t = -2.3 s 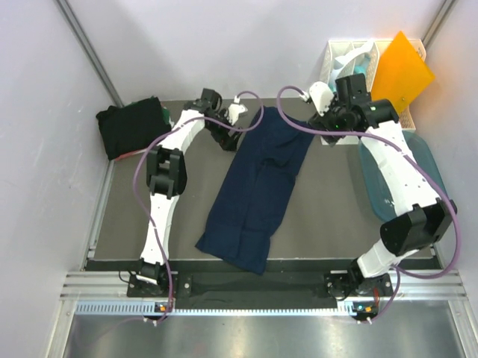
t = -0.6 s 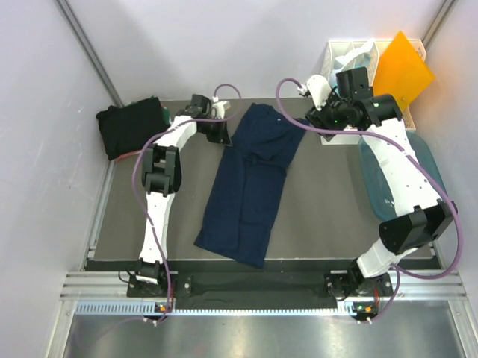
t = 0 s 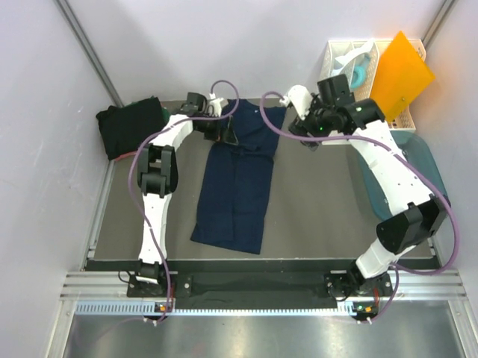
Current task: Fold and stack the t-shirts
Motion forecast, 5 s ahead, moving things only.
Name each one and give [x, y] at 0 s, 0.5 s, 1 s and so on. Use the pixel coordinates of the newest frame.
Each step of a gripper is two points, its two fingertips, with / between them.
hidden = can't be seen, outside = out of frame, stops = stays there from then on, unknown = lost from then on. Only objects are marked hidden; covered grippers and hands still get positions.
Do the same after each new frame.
navy blue t-shirt: [240, 177] [241, 181] [241, 181] [241, 181] [242, 181] [243, 181] [246, 189] [247, 185] [247, 174] [247, 165] [247, 162]
robot's left gripper: [224, 141]/[238, 143] [164, 121]/[184, 121] [105, 127]/[131, 126] [102, 121]/[128, 122] [99, 121]/[126, 124] [94, 115]/[122, 118] [92, 111]/[120, 115] [89, 107]/[118, 111] [93, 114]/[120, 117] [97, 120]/[124, 121] [99, 121]/[126, 122]
robot's right gripper: [303, 143]/[315, 125] [271, 200]/[271, 179] [237, 231]/[236, 209] [223, 251]/[221, 230] [218, 250]/[218, 229] [221, 242]/[221, 241] [240, 260]/[239, 259] [238, 247]/[237, 246] [248, 198]/[248, 198] [245, 175]/[244, 174] [243, 162]/[243, 161]

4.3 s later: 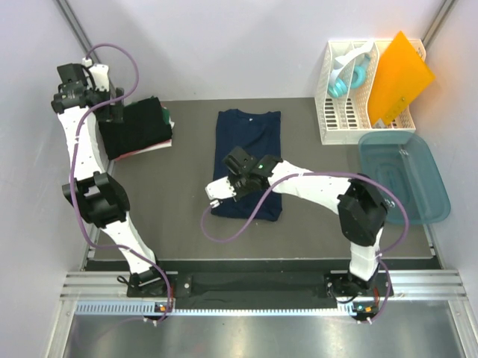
robot's left gripper: [95, 116]/[122, 118] [99, 122]/[126, 123] [100, 122]/[126, 122] [108, 134]/[133, 134] [112, 135]/[137, 135] [112, 135]/[137, 136] [112, 135]/[137, 136] [112, 135]/[137, 136] [114, 135]/[138, 136] [114, 135]/[139, 136] [119, 135]/[142, 136]
robot's right gripper: [245, 181]/[245, 180] [245, 164]/[244, 164] [243, 161]/[240, 153] [265, 126]/[271, 106] [259, 184]/[261, 168] [243, 187]/[245, 175] [243, 178]/[243, 177] [253, 169]/[254, 168] [269, 159]/[271, 152] [286, 142]/[293, 129] [264, 167]/[264, 166]

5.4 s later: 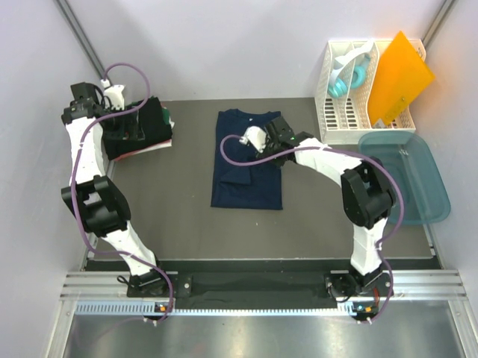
robot's left gripper: [121, 135]/[144, 137] [124, 135]/[147, 138] [193, 165]/[206, 183] [225, 169]/[234, 189] [239, 168]/[246, 190] [240, 173]/[244, 187] [241, 178]/[241, 178] [236, 165]/[237, 168] [222, 155]/[223, 157] [199, 139]/[212, 159] [209, 134]/[224, 155]
robot's right gripper: [273, 161]/[274, 161] [294, 151]/[295, 151] [306, 139]/[311, 132] [316, 155]/[319, 148] [319, 153]/[322, 148] [317, 151]/[320, 147] [317, 151]/[320, 147] [315, 149]/[318, 145] [315, 149]/[318, 144] [315, 149]/[318, 144] [305, 168]/[306, 167]

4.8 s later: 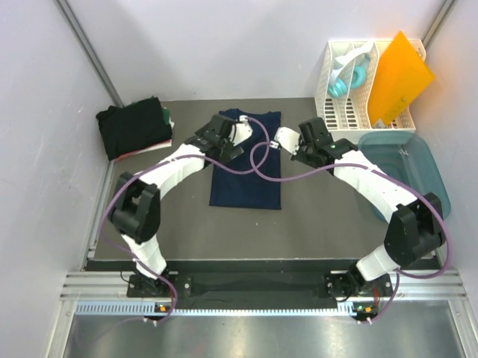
navy blue t-shirt: [246, 160] [246, 160] [246, 160] [246, 160] [246, 160] [246, 157] [246, 156] [246, 156] [246, 156] [246, 156] [246, 176]
robot's left gripper: [206, 135]/[220, 156] [211, 160]/[212, 162] [223, 157]/[223, 157] [231, 161]/[231, 161] [229, 163]/[229, 163] [220, 158]/[220, 158] [183, 124]/[202, 138] [151, 120]/[175, 136] [144, 121]/[168, 137] stops
robot's right gripper: [312, 156]/[312, 155] [289, 173]/[289, 173] [280, 159]/[280, 159] [270, 158]/[271, 157] [271, 164]/[271, 163] [273, 153]/[273, 153] [273, 173]/[280, 156] [259, 219]/[257, 198] [251, 208]/[249, 188] [249, 196]/[248, 193] [252, 212]/[252, 211]

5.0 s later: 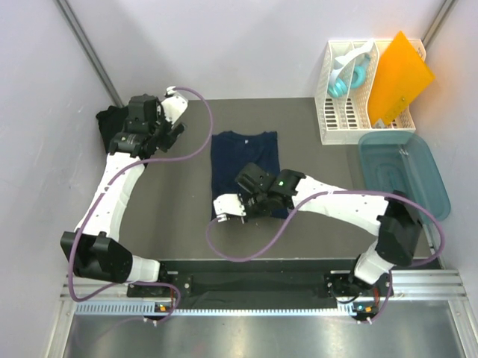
navy blue t-shirt: [246, 176] [245, 188] [246, 184] [245, 181] [245, 179] stops
robot's left gripper: [141, 118]/[165, 136] [140, 112]/[165, 130] [144, 120]/[168, 137] [146, 121]/[170, 138] [147, 122]/[170, 139] [153, 125]/[175, 143] [218, 171]/[218, 171] [231, 180]/[231, 180] [221, 185]/[221, 185] [206, 160]/[206, 160] [231, 173]/[239, 198]
robot's right gripper: [252, 212]/[251, 211] [255, 210]/[255, 209] [250, 175]/[249, 174] [246, 166]/[245, 165] [245, 162]/[240, 144] [259, 135]/[259, 133] [292, 167]/[293, 166] [272, 169]/[272, 169] [266, 179]/[266, 179] [268, 170]/[269, 169] [292, 163]/[301, 144]

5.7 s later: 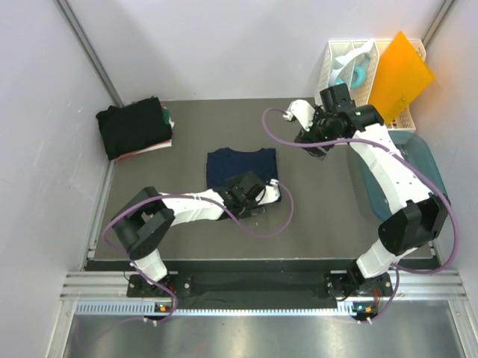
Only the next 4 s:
navy blue t-shirt: [242, 176] [235, 167] [229, 157] [192, 137] [146, 95] [139, 103] [144, 126] [128, 123] [126, 123]
robot's left gripper: [235, 183]/[242, 206] [246, 194]/[246, 195] [230, 162]/[231, 164] [184, 110]/[185, 112] [141, 70]/[142, 73] [104, 47]/[105, 49] [157, 144]/[157, 146] [128, 122]/[129, 124] [122, 123]/[132, 143]
robot's right gripper: [312, 154]/[322, 134] [312, 144]/[323, 125] [314, 141]/[324, 121] [316, 142]/[327, 122] [318, 152]/[329, 132] [317, 154]/[328, 135] stops

